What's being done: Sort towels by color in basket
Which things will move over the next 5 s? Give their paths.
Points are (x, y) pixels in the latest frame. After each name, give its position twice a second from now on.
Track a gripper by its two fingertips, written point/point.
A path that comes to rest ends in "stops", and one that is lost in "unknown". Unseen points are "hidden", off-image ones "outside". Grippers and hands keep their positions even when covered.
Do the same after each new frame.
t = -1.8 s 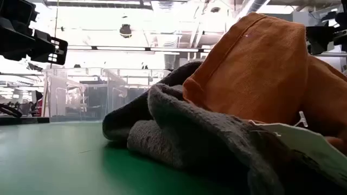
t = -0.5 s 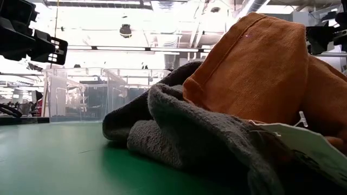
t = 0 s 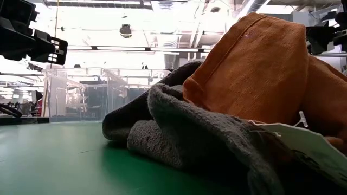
robot's left gripper: (49, 57)/(34, 54) (49, 57)/(34, 54) (49, 57)/(34, 54) (49, 57)/(34, 54) (56, 28)/(41, 21) (67, 21)/(56, 14) (71, 27)/(60, 21) (87, 34)/(85, 30) (106, 32)/(104, 29) (127, 49)/(125, 49) (137, 72)/(136, 73)
robot's right gripper: (340, 18)/(304, 32) (340, 18)/(304, 32) (340, 18)/(304, 32) (340, 18)/(304, 32) outside/(304, 14) outside/(304, 8) outside/(300, 11) (273, 26)/(265, 42) (228, 47)/(229, 51) (218, 54)/(219, 55) (228, 42)/(226, 46)

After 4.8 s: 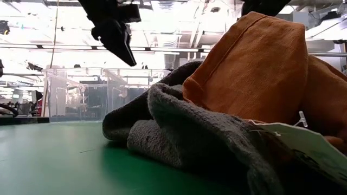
white towel: hidden hidden hidden hidden hidden hidden hidden (193, 55) (172, 58) (151, 62) (145, 61)
clear plastic bin: (143, 95) (146, 94) (150, 93) (155, 90) (156, 92) (156, 96) stops
robot's left gripper: (134, 64)/(132, 65) (146, 77)/(145, 78) (151, 73)/(151, 73) (156, 70)/(156, 70) (157, 69)/(157, 69) (157, 49)/(156, 49) (145, 16)/(142, 13) outside outside outside outside
robot's right gripper: (225, 45)/(224, 49) (230, 40)/(227, 45) (230, 41)/(228, 47) (230, 40)/(228, 46) (230, 41)/(228, 46) (225, 77)/(223, 75) (216, 103)/(216, 102) (185, 9)/(185, 9) outside (155, 29)/(155, 29) (151, 27)/(151, 27)

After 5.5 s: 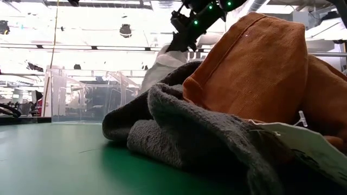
white towel: (163, 79) (159, 84) (156, 90) (153, 94) stops
white checked towel: hidden hidden hidden hidden hidden hidden hidden hidden hidden (207, 24) (165, 30)
robot's right gripper: (164, 54)/(166, 55) (174, 33)/(178, 38) (223, 81)/(224, 83) (278, 85)/(283, 86) (284, 99)/(287, 99) (266, 80)/(267, 81) (292, 85)/(295, 86) (296, 95)/(296, 95) (227, 22)/(227, 22) outside outside

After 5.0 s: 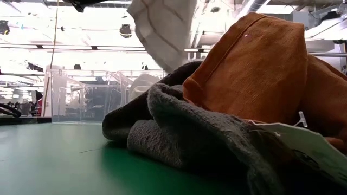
white towel: (153, 94) (153, 94) (153, 94) (153, 94) (153, 95) (153, 96) (152, 99) (151, 101) stops
white checked towel: (165, 30) (201, 30) (187, 34) (173, 38) (159, 44) (141, 60) (162, 77) (163, 87) (162, 94) stops
robot's left gripper: outside outside outside (114, 8)/(115, 4) (114, 8)/(115, 4) (109, 9)/(109, 5) (108, 8)/(109, 4) (109, 3)/outside stops
robot's right gripper: outside outside outside outside outside (148, 19)/(148, 19) (169, 50)/(169, 50) (160, 85)/(160, 85) (153, 107)/(153, 107) (152, 94)/(153, 93) (149, 67)/(154, 66)

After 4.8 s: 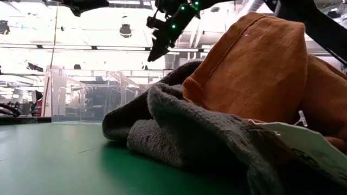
white checked towel: (160, 95) (160, 95) (160, 95) (159, 93) (158, 92) (157, 90) (157, 90) (157, 90) (156, 85) (157, 88) (160, 89)
robot's left gripper: (109, 3)/outside (109, 5)/outside (109, 6)/(108, 1) (106, 5)/(105, 0) (104, 3)/outside (104, 5)/(103, 0) (103, 6)/(102, 0) (103, 7)/(102, 1) (103, 4)/outside stops
robot's right gripper: (148, 62)/(152, 62) (144, 79)/(150, 76) (152, 84)/(153, 84) (150, 75)/(150, 75) (152, 80)/(152, 80) (174, 65)/(175, 66) (192, 87)/(191, 87) (190, 85)/(190, 85) (157, 53)/(157, 53) (150, 96)/(150, 96) (150, 93)/(153, 94)

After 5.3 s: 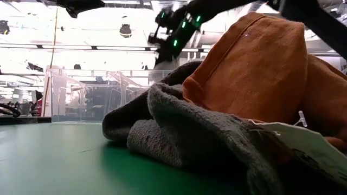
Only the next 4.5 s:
white checked towel: (162, 87) (166, 72) (169, 62) (167, 59) (164, 61) (157, 70) (156, 76) (156, 82) (156, 84) (156, 91)
robot's left gripper: (105, 5)/outside (105, 3)/outside (115, 12)/(115, 9) (135, 40)/(139, 41) (143, 38)/(146, 37) (147, 42)/(150, 42) (142, 49)/(145, 50) (130, 41)/(133, 40) (127, 31)/(129, 30) (126, 29)/(128, 27)
robot's right gripper: (151, 78)/(155, 78) (164, 28)/(169, 33) (145, 50)/(150, 52) (144, 34)/(150, 40) (142, 33)/(146, 36) (143, 31)/(144, 31) (161, 52)/(164, 55) (159, 76)/(163, 78) (155, 48)/(159, 52) (149, 84)/(152, 86)

